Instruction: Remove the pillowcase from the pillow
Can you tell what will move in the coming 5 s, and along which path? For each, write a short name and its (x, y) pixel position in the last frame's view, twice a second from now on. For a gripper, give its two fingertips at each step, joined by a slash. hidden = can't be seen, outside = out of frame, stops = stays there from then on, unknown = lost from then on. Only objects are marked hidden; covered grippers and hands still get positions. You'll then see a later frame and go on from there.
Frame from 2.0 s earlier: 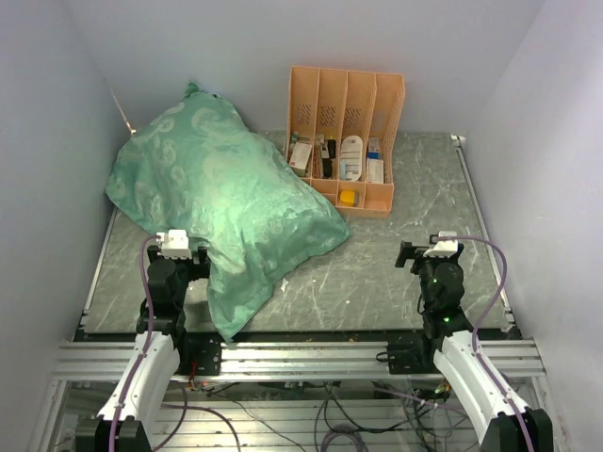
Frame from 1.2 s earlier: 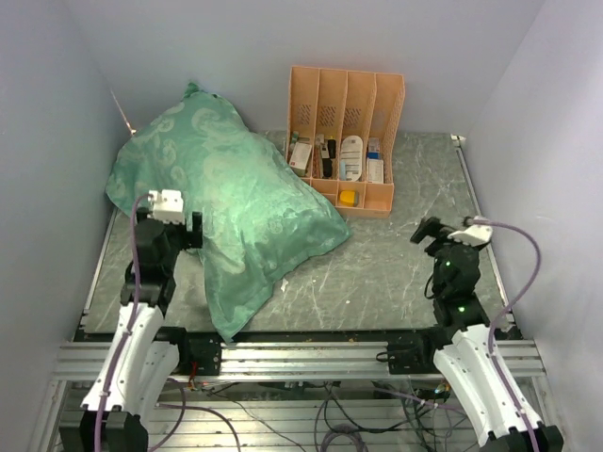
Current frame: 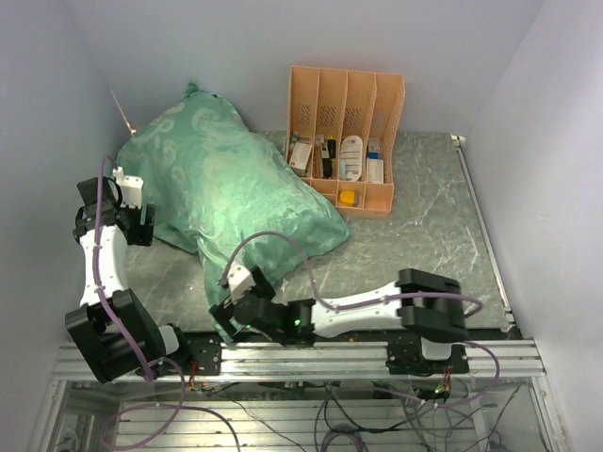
green and light blue pillowcase: (224, 201) (226, 196) (229, 193) (233, 210) (226, 215) (227, 215) (223, 219) (199, 242) (233, 256) (255, 251) (257, 241)
robot's left gripper: (117, 235)/(148, 238) (116, 239)/(146, 242) (120, 243)/(149, 249) (127, 251)/(156, 263) (129, 265)/(152, 281) (139, 270)/(139, 270) (96, 194)/(96, 194) (48, 157)/(48, 157) (89, 152)/(89, 152) (139, 174)/(139, 174) (140, 167)/(168, 178)
robot's right gripper: (219, 311)/(246, 285) (215, 321)/(231, 306) (290, 295)/(290, 295) (352, 289)/(352, 289) (350, 283)/(350, 283) (347, 280)/(347, 280) (324, 270)/(324, 270) (345, 234)/(346, 234) (386, 212)/(387, 212) (375, 195)/(375, 195) (357, 152)/(383, 159)

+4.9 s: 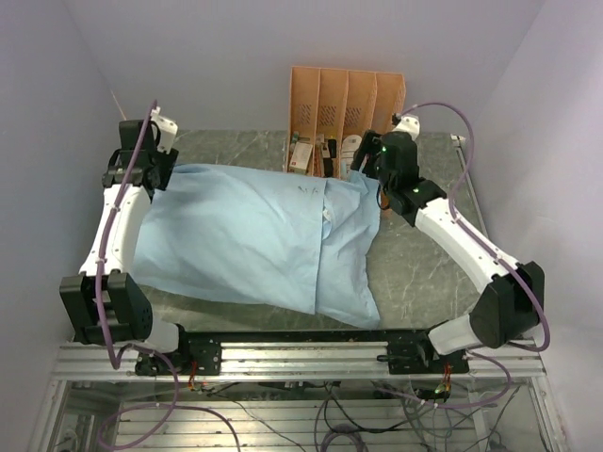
green and light blue pillowcase: (258, 241) (245, 245) (244, 243) (244, 244) (243, 244) (240, 245) (233, 246) (233, 216) (250, 163) (209, 168) (175, 191)
white pillow: hidden hidden (251, 241) (251, 241) (250, 241) (248, 243) (241, 245) (236, 215) (243, 163) (206, 173) (174, 198)
robot's left gripper: (133, 168)/(159, 177) (206, 190)/(227, 210) (208, 223)/(208, 223) (196, 224)/(196, 224) (183, 224)/(183, 224) (180, 231)/(180, 231) (177, 243)/(177, 243) (172, 239)/(178, 244) (146, 175)/(181, 199) (139, 178)/(176, 208) (129, 200)/(160, 238)
robot's right gripper: (357, 153)/(379, 159) (331, 211)/(360, 215) (319, 235)/(344, 237) (311, 225)/(327, 226) (357, 227)/(358, 227) (335, 255)/(361, 262) (314, 252)/(329, 262) (276, 196)/(276, 196) (266, 85)/(267, 85) (210, 142)/(211, 141) (170, 193)/(170, 191)

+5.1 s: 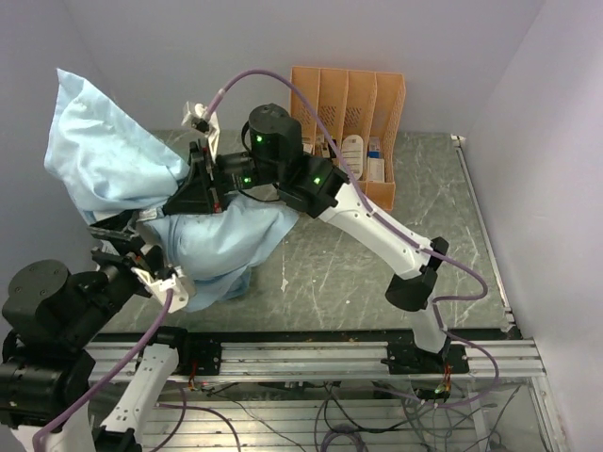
green and light blue pillowcase: (168, 198) (176, 190) (174, 180) (159, 168) (151, 164) (155, 165) (171, 171) (174, 173) (168, 175) (156, 176) (138, 170)
white pillow: (167, 204) (174, 198) (174, 188) (162, 179) (159, 176) (166, 176) (179, 180) (181, 182) (176, 183) (166, 186) (148, 182)
robot's left gripper: (140, 207)/(162, 243) (161, 218)/(161, 218) (146, 181)/(146, 181) (122, 164)/(122, 164) (124, 173)/(124, 173) (139, 187)/(139, 187) (167, 188)/(167, 188) (167, 182)/(167, 182) (170, 193)/(170, 193) (168, 200)/(168, 200) (139, 191)/(173, 215)
robot's right gripper: (161, 211)/(161, 210) (173, 217)/(173, 203) (265, 182)/(283, 155) (241, 274)/(256, 245) (233, 229)/(237, 225) (260, 187)/(269, 182) (291, 207)/(325, 200) (174, 271)/(211, 240) (200, 217)/(239, 197) (189, 210)/(215, 191) (189, 198)/(189, 198)

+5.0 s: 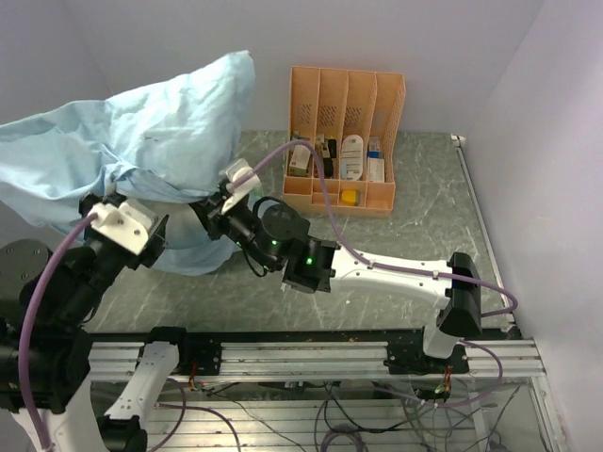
green and light blue pillowcase: (137, 169) (119, 177) (109, 189) (115, 200) (123, 219) (137, 238) (146, 250) (150, 261) (149, 271) stops
white pillow: (147, 182) (128, 190) (120, 200) (124, 212) (133, 231) (149, 247) (160, 257) (168, 265) (168, 275) stops
robot's left gripper: (134, 190)/(170, 214) (126, 190)/(163, 211) (140, 174)/(152, 182) (153, 168)/(159, 173) (159, 172)/(163, 175) (146, 160)/(151, 162) (151, 168)/(164, 173) (187, 196)/(190, 199) (187, 205)/(190, 207) (189, 209)/(191, 210) (191, 210)/(192, 211)
robot's right gripper: (185, 195)/(185, 195) (165, 206)/(166, 206) (150, 218)/(151, 218) (150, 241)/(150, 240) (203, 269)/(203, 268) (208, 282)/(208, 281) (232, 282)/(232, 281) (220, 283)/(239, 257) (218, 286)/(237, 236) (180, 299)/(183, 248) (185, 270)/(186, 219)

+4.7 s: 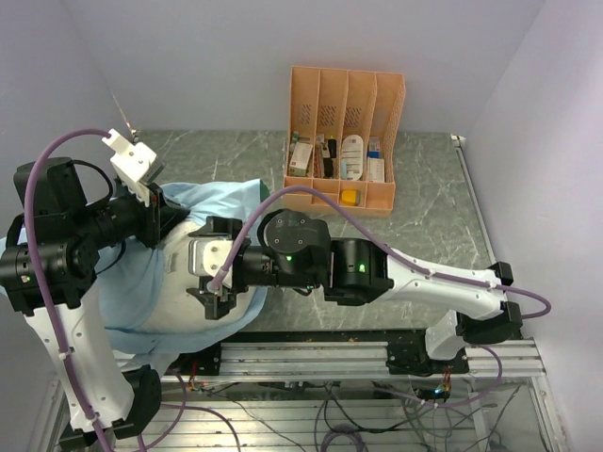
green and light blue pillowcase: (149, 272) (150, 273) (147, 279) (141, 289) (142, 291) (141, 292) (139, 292) (142, 294) (142, 294) (137, 292) (137, 267)
white pillow: (168, 276) (168, 278) (164, 285) (155, 296) (154, 299) (149, 300) (144, 301) (155, 300) (155, 300) (151, 298) (142, 275)
robot's left gripper: (190, 209)/(191, 211) (190, 210)/(192, 212) (193, 218)/(195, 219) (201, 241)/(202, 242) (193, 227)/(195, 228) (187, 225)/(190, 227) (197, 236)/(199, 236) (190, 228)/(190, 228) (191, 229)/(193, 230) (174, 217)/(197, 241) (111, 174)/(162, 200)
robot's right gripper: (186, 287)/(188, 237) (186, 270)/(185, 222) (181, 261)/(181, 256) (180, 293)/(181, 290) (157, 311)/(158, 308) (168, 328)/(169, 325) (121, 340)/(121, 336) (202, 348)/(208, 300) (220, 301)/(239, 266) (213, 247)/(214, 246) (212, 218)/(212, 218)

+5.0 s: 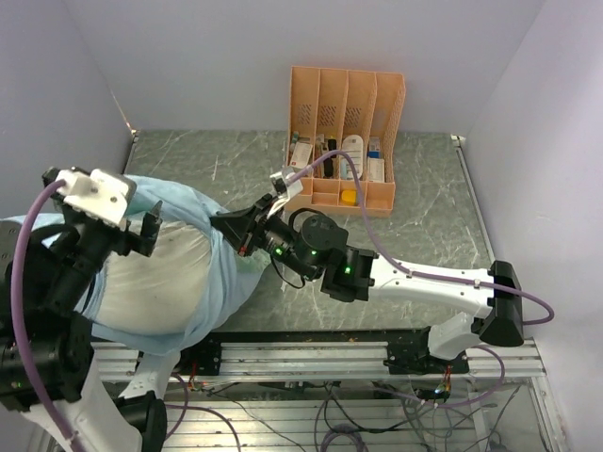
green and light blue pillowcase: (137, 265) (138, 283) (138, 276) (138, 269) (138, 272) (133, 273) (134, 258) (135, 257) (134, 263) (138, 244) (160, 207)
white pillow: (141, 273) (143, 287) (142, 281) (144, 276) (146, 274) (152, 270) (158, 249) (158, 247) (154, 255) (163, 230) (185, 197)
robot's left gripper: (108, 173)/(161, 199) (162, 214)/(195, 252) (170, 224)/(192, 249) (184, 234)/(185, 235) (192, 240)/(193, 242) (195, 248)/(197, 250) (189, 218)/(191, 219) (194, 214)/(195, 216) (194, 227)/(195, 229) (145, 182)/(184, 211) (111, 168)/(151, 188)
robot's right gripper: (211, 217)/(212, 217) (207, 220)/(207, 220) (211, 211)/(212, 211) (224, 195)/(225, 195) (232, 196)/(232, 196) (243, 229)/(243, 229) (256, 200)/(275, 185) (195, 254)/(199, 203) (184, 273)/(186, 223) (211, 206)/(211, 204) (235, 178)/(236, 176)

